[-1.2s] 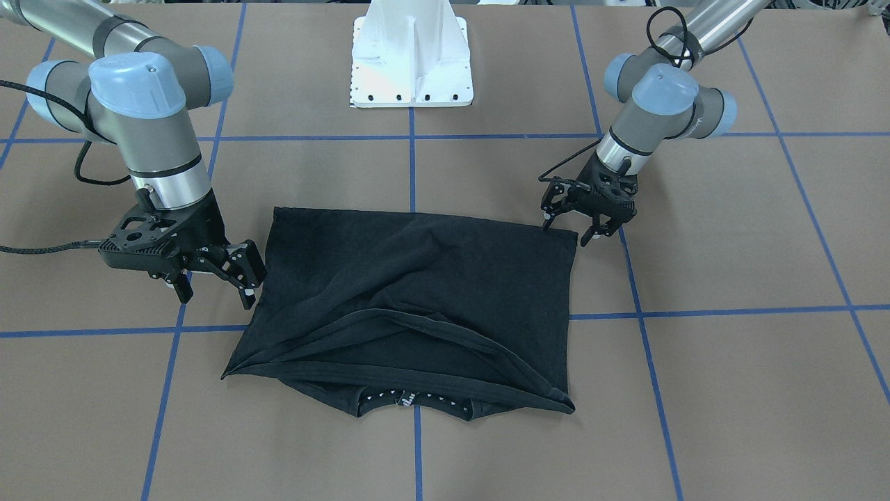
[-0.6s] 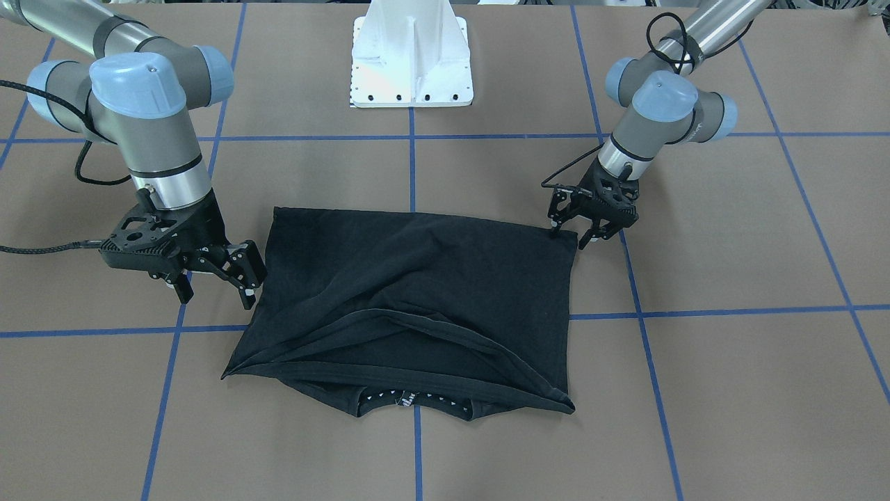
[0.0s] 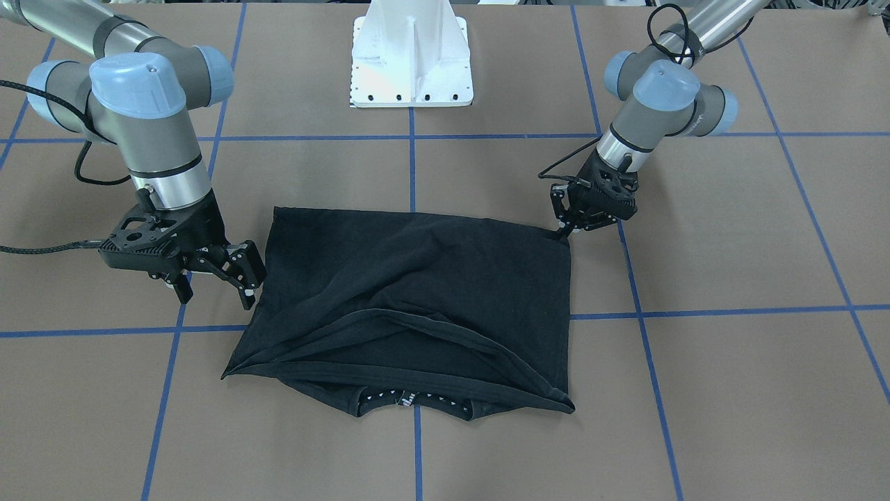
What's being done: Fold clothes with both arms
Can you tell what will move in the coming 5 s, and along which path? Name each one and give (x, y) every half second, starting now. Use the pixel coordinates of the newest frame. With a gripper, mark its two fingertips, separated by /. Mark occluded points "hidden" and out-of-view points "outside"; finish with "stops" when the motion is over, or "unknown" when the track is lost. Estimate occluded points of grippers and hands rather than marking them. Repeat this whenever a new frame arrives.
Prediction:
black shirt: (413, 308) (460, 327) (506, 346) (553, 365) stops
robot's left gripper: (561, 238)/(559, 238) (590, 248)/(589, 248) (690, 342)/(688, 342) (742, 450)/(738, 448) (794, 450)/(740, 423) (808, 409)/(745, 377) stops
robot's right gripper: (249, 306)/(192, 301) (252, 304)/(195, 300) (261, 300)/(204, 296) (271, 296)/(214, 293) (306, 286)/(251, 284) (408, 307)/(356, 300) (448, 325)/(400, 319) (440, 328)/(399, 322) (437, 326)/(403, 321) (439, 321)/(409, 317) (432, 318)/(429, 318)

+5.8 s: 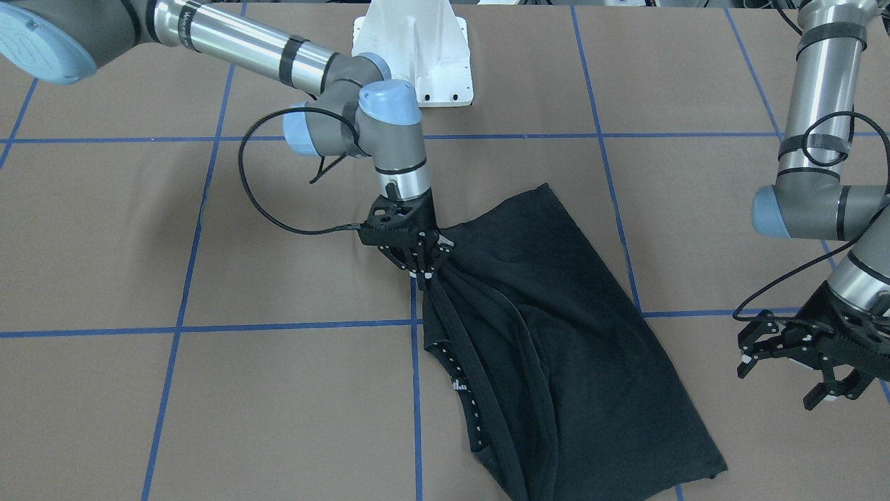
black shirt: (553, 359) (526, 339) (499, 319) (485, 309) stops
robot's right gripper: (426, 288)/(426, 288) (384, 226)/(384, 226) (382, 209)/(382, 209) (398, 212)/(364, 212) (458, 251)/(406, 247) (458, 265)/(418, 262) (463, 265)/(435, 263) (465, 263)/(440, 261) (462, 261)/(444, 260) (454, 260)/(454, 260) (447, 265)/(447, 265)

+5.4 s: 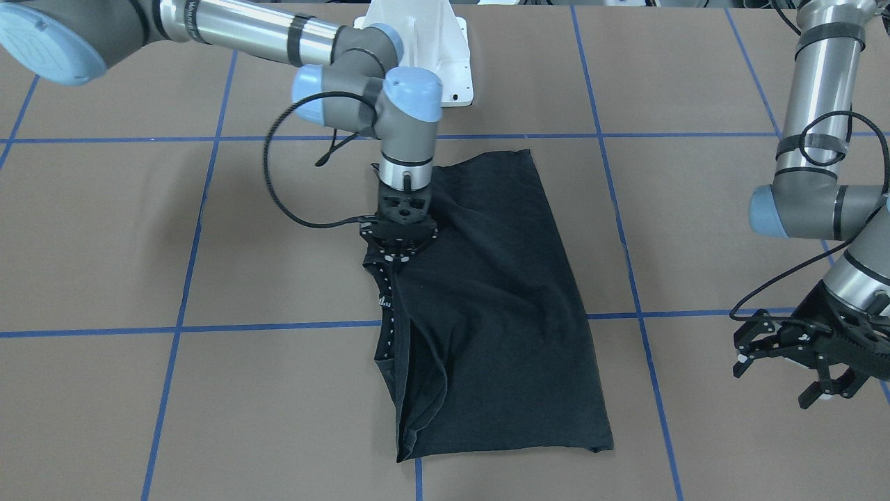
black shirt: (485, 309) (469, 307) (463, 306) (463, 306) (463, 306) (463, 306) (463, 306) (463, 306) (458, 301) stops
robot's left gripper: (799, 404)/(737, 375) (797, 404)/(736, 375) (793, 403)/(732, 374) (792, 402)/(731, 373) (791, 402)/(730, 373) (791, 401)/(731, 373) (791, 401)/(730, 372) (791, 402)/(730, 373) (790, 402)/(730, 373) (790, 402)/(729, 373) (773, 393)/(713, 368)
robot's right gripper: (399, 270)/(398, 270) (358, 258)/(358, 258) (385, 244)/(356, 244) (412, 196)/(364, 196) (394, 190)/(367, 189) (379, 192)/(373, 191) (381, 189)/(381, 189) (365, 185)/(365, 185) (353, 171)/(353, 171) (370, 178)/(351, 177) (388, 194)/(336, 192)

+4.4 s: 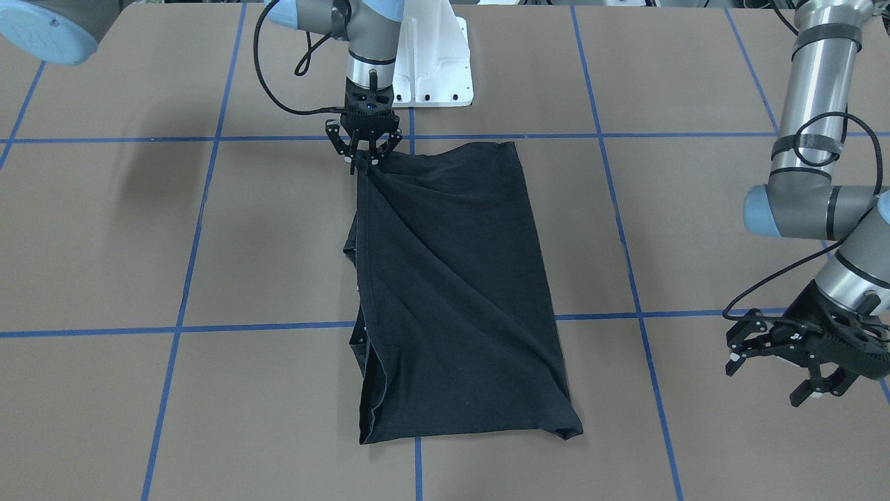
robot's left gripper: (790, 402)/(729, 373) (781, 397)/(721, 371) (669, 338)/(620, 322) (562, 236)/(524, 223) (515, 170)/(479, 163) (521, 160)/(485, 156) (519, 159)/(486, 155) (516, 161)/(490, 159) (508, 162)/(497, 161) (502, 161)/(502, 161) (501, 160)/(500, 160)
robot's right gripper: (365, 174)/(354, 173) (388, 193)/(337, 191) (372, 188)/(319, 186) (360, 171)/(310, 167) (367, 164)/(320, 164) (366, 164)/(320, 166) (365, 165)/(319, 166) (365, 165)/(319, 166) (364, 170)/(318, 170) (361, 186)/(315, 184) (376, 200)/(332, 198)

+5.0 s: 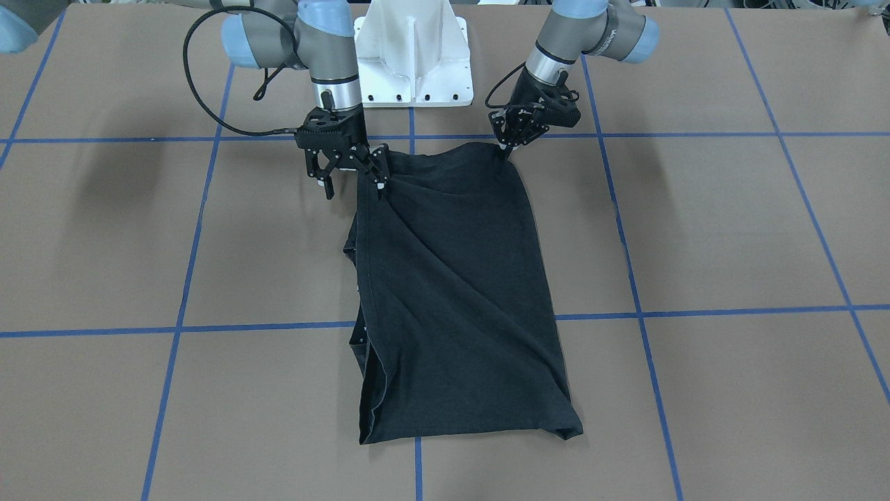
black shirt: (455, 298) (455, 298) (453, 296) (451, 293) (443, 285) (418, 250) (407, 226) (401, 224) (397, 242) (395, 264) (393, 282)
robot's left gripper: (501, 160)/(500, 160) (500, 159)/(500, 159) (499, 159)/(499, 158) (498, 158)/(497, 158) (492, 147)/(491, 147) (475, 103)/(475, 103) (465, 83)/(465, 83) (457, 120)/(457, 120) (463, 159)/(463, 159) (468, 230)/(467, 230) (479, 276)/(478, 276)
robot's right gripper: (376, 200)/(332, 198) (386, 207)/(347, 205) (395, 210)/(365, 208) (384, 209)/(381, 209) (374, 191)/(371, 191) (361, 128)/(358, 128) (361, 117)/(358, 117) (345, 142)/(342, 142) (330, 176)/(327, 176) (329, 213)/(327, 213) (341, 251)/(338, 251)

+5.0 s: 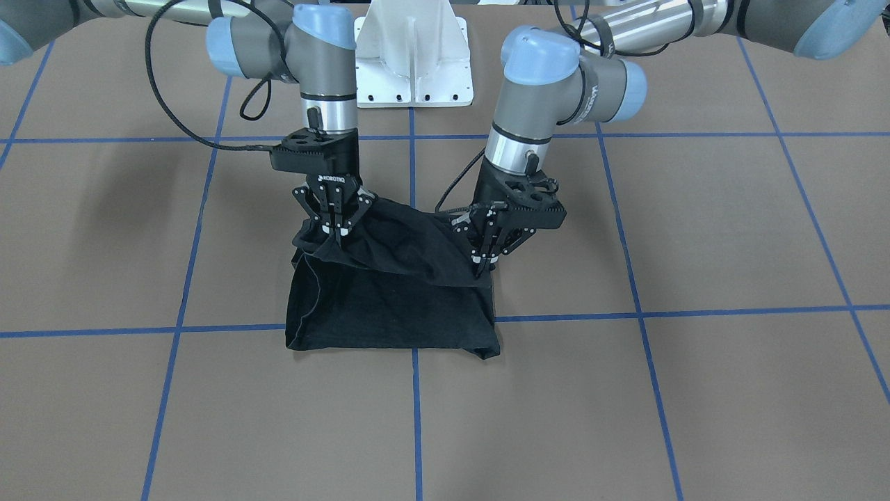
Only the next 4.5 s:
black shirt: (394, 281) (389, 292) (385, 302) (384, 305) stops
robot's left gripper: (479, 274)/(479, 274) (477, 301)/(476, 302) (482, 314)/(481, 314) (491, 315)/(464, 314) (573, 306)/(517, 293) (595, 306)/(539, 291) (596, 306)/(540, 291) (596, 306)/(540, 291) (602, 301)/(545, 286) (707, 283)/(641, 269)
robot's right gripper: (340, 249)/(337, 248) (339, 292)/(337, 291) (323, 311)/(320, 310) (352, 316)/(328, 310) (407, 276)/(353, 267) (417, 257)/(385, 253) (380, 303)/(380, 303) (340, 380)/(340, 380) (361, 397)/(357, 397) (312, 353)/(261, 353)

